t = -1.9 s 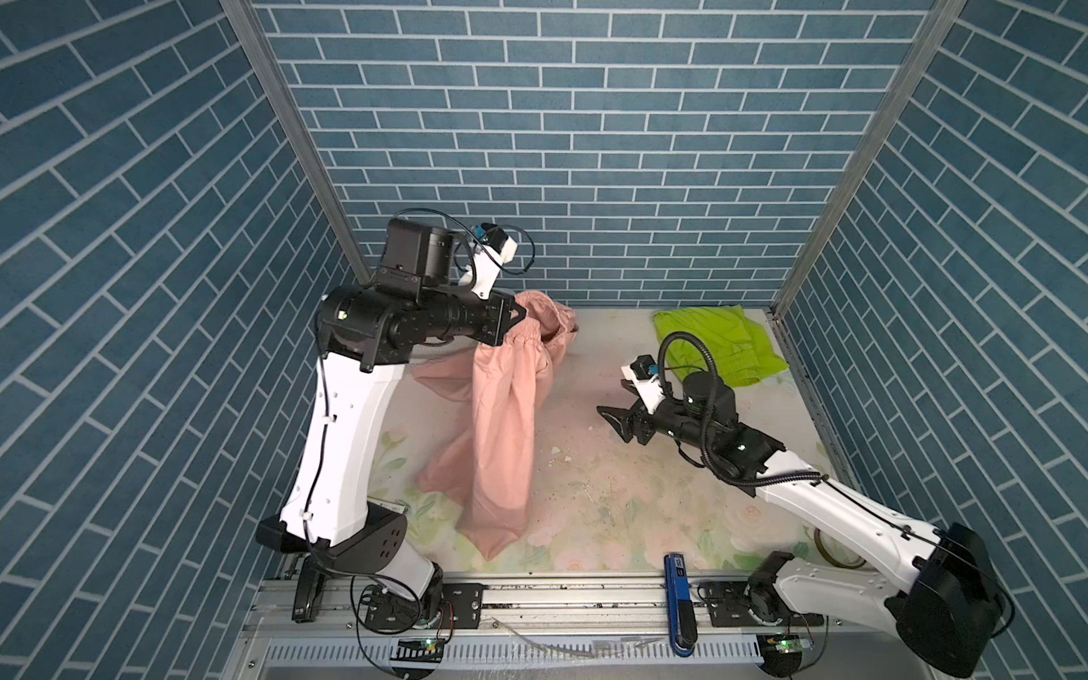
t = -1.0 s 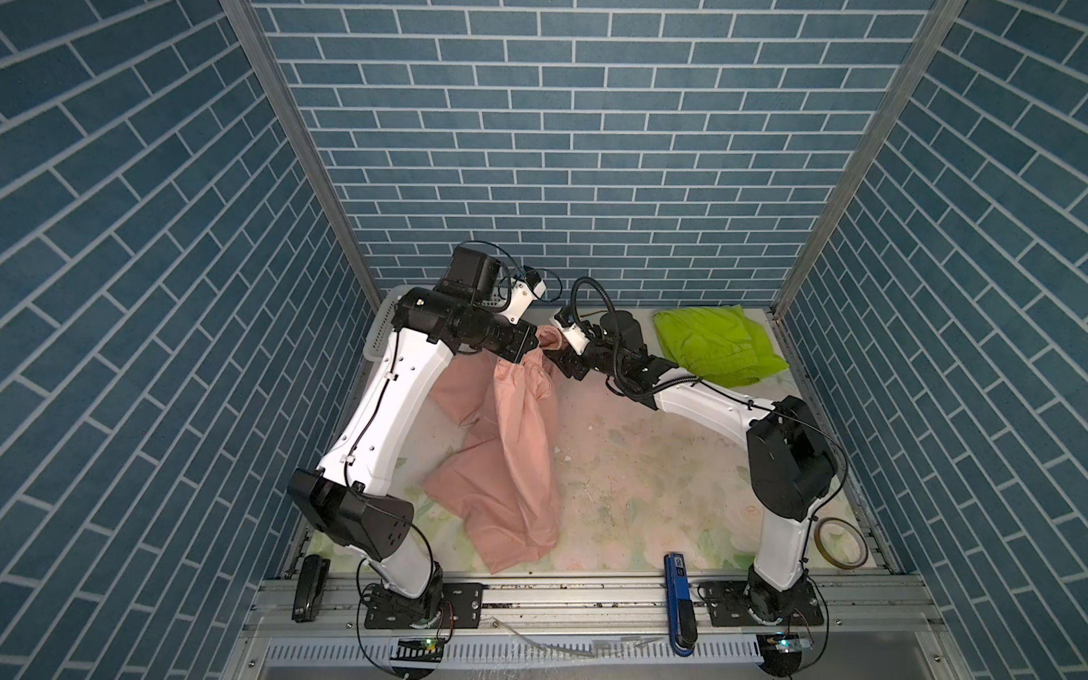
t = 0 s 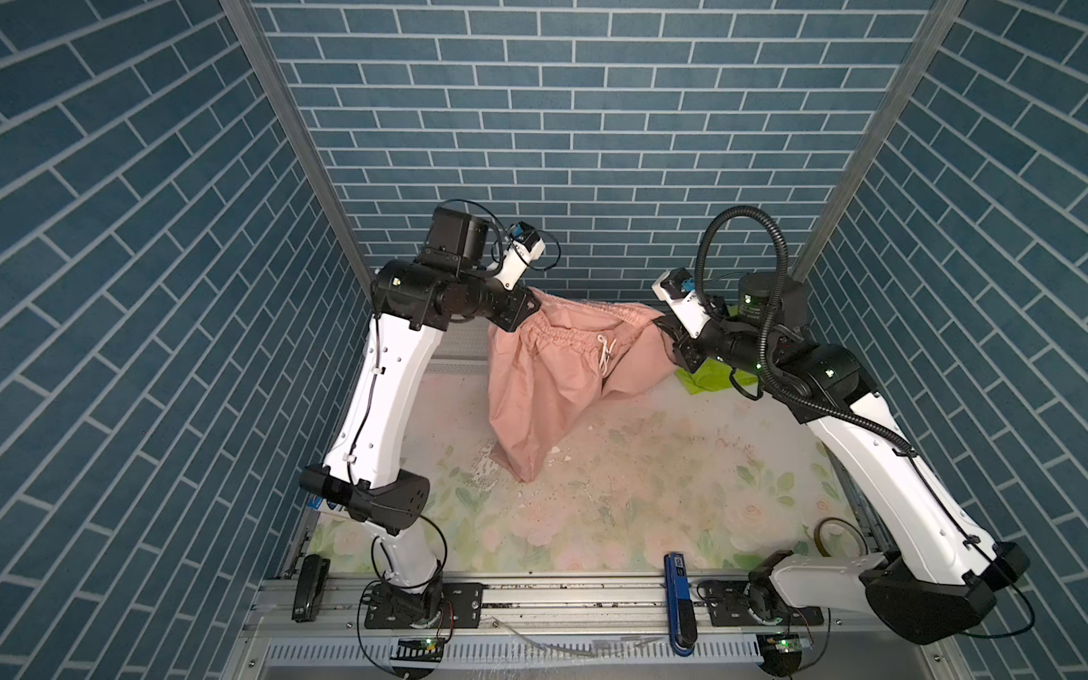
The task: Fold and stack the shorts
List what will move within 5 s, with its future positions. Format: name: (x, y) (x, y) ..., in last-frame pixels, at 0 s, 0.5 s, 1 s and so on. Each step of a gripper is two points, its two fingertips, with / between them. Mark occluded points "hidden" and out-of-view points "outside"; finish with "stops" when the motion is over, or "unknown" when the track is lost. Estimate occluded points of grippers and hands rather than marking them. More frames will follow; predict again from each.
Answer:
pink shorts: (561, 369) (584, 399) (592, 415) stops
robot's left gripper: (526, 300)/(538, 307) (505, 359)/(543, 376) (529, 357)/(564, 367) (568, 352)/(601, 365) (569, 361)/(577, 364) (555, 347)/(557, 347) (550, 375)/(552, 376) (549, 370)/(551, 370) (547, 374)/(549, 375) (542, 374)/(543, 374) (524, 364)/(526, 365)
robot's right gripper: (656, 318)/(656, 317) (639, 365)/(639, 365) (639, 389)/(639, 389) (639, 389)/(639, 389) (640, 395)/(640, 395) (657, 400)/(666, 395) (630, 400)/(650, 393) (622, 401)/(646, 394) (622, 387)/(644, 383) (610, 390)/(627, 386) (632, 376)/(632, 376)

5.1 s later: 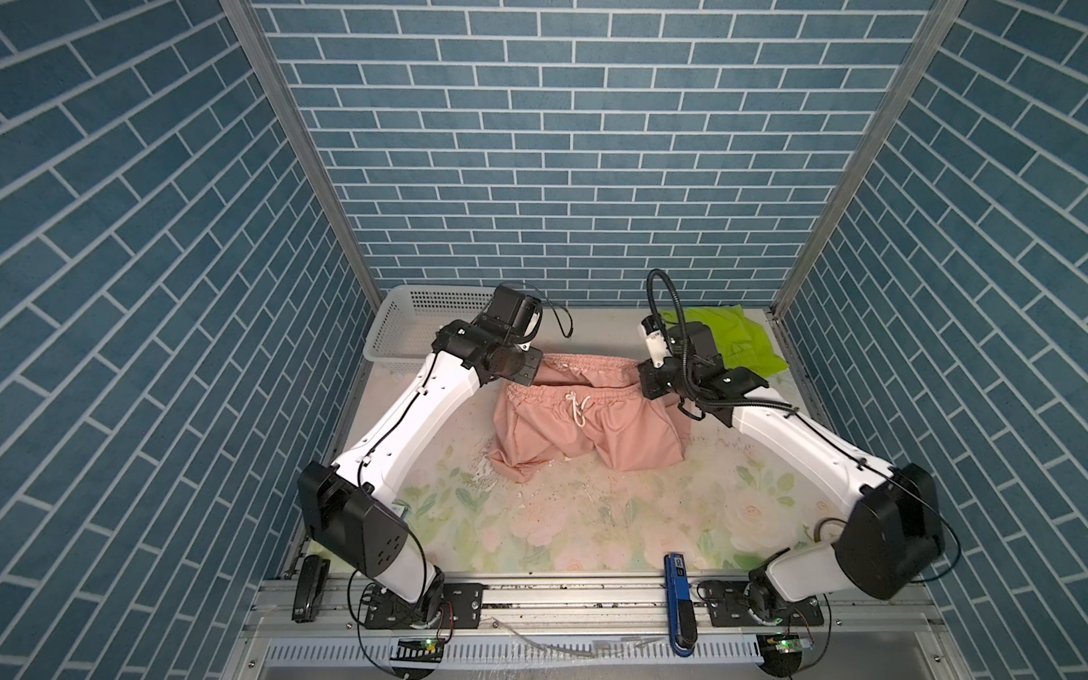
pink shorts: (588, 415) (580, 394) (586, 366) (598, 412) (596, 420) stops
robot's left gripper: (521, 363)/(523, 363) (517, 336)/(519, 337) (504, 313)/(507, 315) (520, 316)/(523, 317) (541, 322)/(543, 322) (498, 305)/(536, 315) (488, 335)/(525, 346) (466, 375)/(506, 383) (411, 409)/(457, 404) (429, 398)/(466, 377) (436, 389)/(469, 366)
robot's right gripper: (640, 368)/(641, 367) (660, 355)/(660, 355) (726, 311)/(727, 311) (687, 305)/(688, 305) (659, 316)/(660, 316) (626, 299)/(643, 295) (645, 321)/(664, 316) (644, 343)/(663, 338) (642, 348)/(659, 343) (638, 350)/(655, 344) (635, 355)/(652, 349)

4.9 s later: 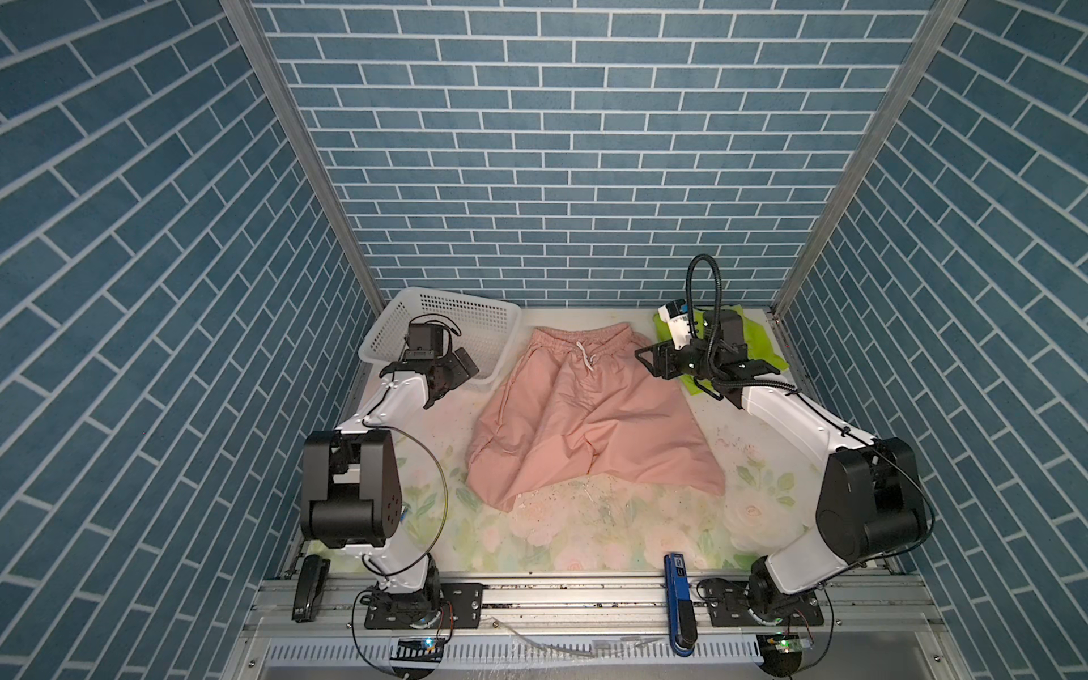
white plastic basket: (442, 333) (464, 338) (451, 346) (447, 348) (447, 348) (428, 347) (415, 351) (403, 356) stops
robot's left gripper: (436, 390)/(469, 366) (439, 389)/(452, 382) (379, 389)/(407, 379) (453, 369)/(495, 360) (486, 370)/(525, 368) (448, 395)/(489, 394) (407, 408)/(450, 405) (418, 391)/(463, 384) (496, 466)/(539, 469) (515, 486)/(550, 497) (595, 467)/(596, 467)
robot's right gripper: (635, 354)/(652, 348) (634, 356)/(651, 350) (627, 361)/(644, 355) (622, 369)/(639, 363) (627, 375)/(643, 369) (626, 375)/(643, 369) (624, 386)/(642, 380) (686, 420)/(711, 423) (706, 457)/(730, 469) (706, 460)/(706, 460) (716, 369)/(716, 369)

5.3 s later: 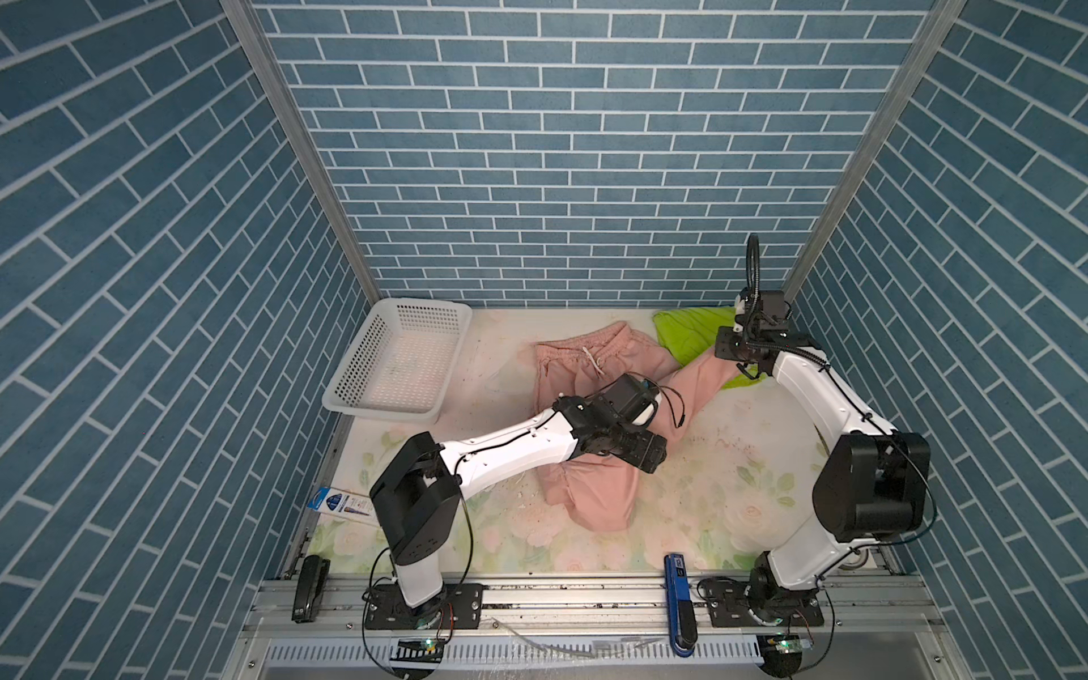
pink shorts: (610, 413) (610, 416) (610, 416) (602, 408) (588, 394) (589, 401) (587, 398) (583, 389) (580, 385) (581, 396) (582, 403)
robot's left gripper: (629, 439)/(663, 455) (512, 350)/(554, 352) (519, 357)/(552, 356) (541, 350)/(543, 350) (484, 346)/(487, 346) (478, 374)/(481, 374) (477, 375)/(479, 375) (475, 376)/(477, 375) (468, 374)/(470, 374) (466, 381)/(469, 381) (463, 394)/(465, 394)
robot's right gripper: (719, 342)/(731, 344) (667, 396)/(690, 394) (610, 520)/(629, 510) (629, 476)/(629, 476) (675, 410)/(684, 407) (655, 492)/(676, 484) (632, 499)/(657, 489) (648, 445)/(648, 445) (685, 385)/(685, 385) (669, 379)/(669, 379) (656, 435)/(673, 429)

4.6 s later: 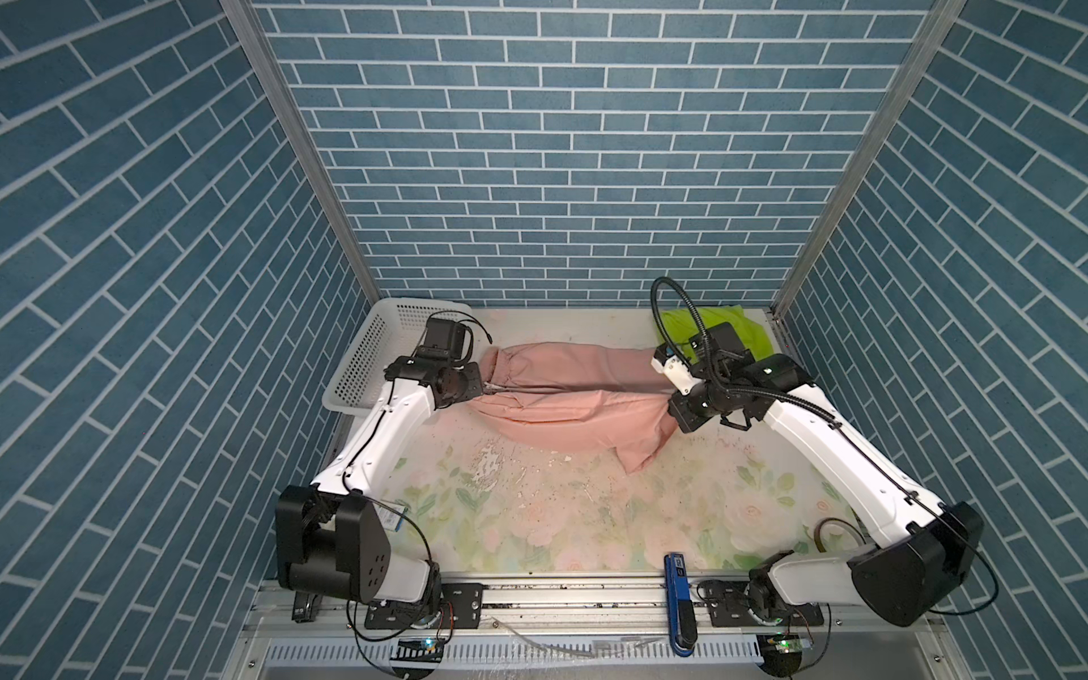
pink shorts: (581, 398) (582, 405) (583, 416) (583, 432) (583, 432) (582, 428) (591, 390) (604, 353) (592, 383) (595, 354) (607, 314)
robot's left gripper: (465, 387)/(467, 387) (463, 394)/(466, 394) (463, 397)/(466, 397) (462, 403)/(464, 402) (462, 394)/(465, 393) (462, 394)/(464, 394) (469, 331)/(472, 330) (462, 306)/(465, 306) (458, 359)/(461, 359) (514, 275)/(516, 275) (489, 270)/(492, 270)
robot's right gripper: (671, 410)/(671, 410) (656, 432)/(675, 427) (671, 433)/(694, 435) (652, 501)/(678, 503) (623, 559)/(645, 536) (630, 544)/(631, 543) (691, 387)/(691, 387) (720, 300)/(720, 300) (742, 365)/(742, 364) (704, 279)/(705, 278) (748, 227)/(748, 226)

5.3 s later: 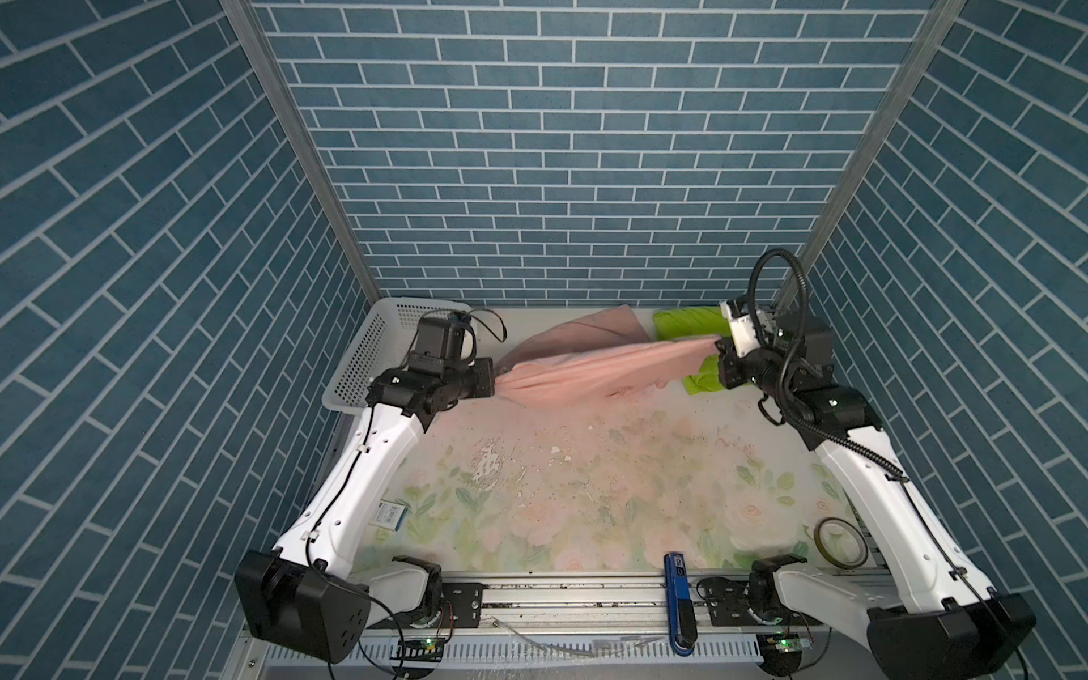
pink shorts: (595, 359) (586, 404) (581, 435) (581, 435) (581, 435) (581, 435) (583, 433) (588, 427) (588, 420) (581, 420) (578, 420)
robot's left gripper: (485, 374)/(488, 373) (474, 455)/(478, 454) (451, 512)/(489, 485) (502, 525)/(547, 527) (510, 535)/(551, 560) (510, 528)/(540, 549) (516, 533)/(540, 552) (543, 529)/(546, 531) (510, 518)/(513, 519) (510, 530)/(513, 531) (489, 499)/(491, 498)
robot's right gripper: (719, 340)/(719, 340) (724, 426)/(724, 426) (723, 442)/(723, 442) (713, 446)/(713, 446) (717, 441)/(717, 441) (717, 438)/(718, 438) (721, 437)/(721, 437) (735, 417)/(736, 417) (740, 375)/(740, 375) (682, 338)/(682, 338) (636, 321)/(636, 321)

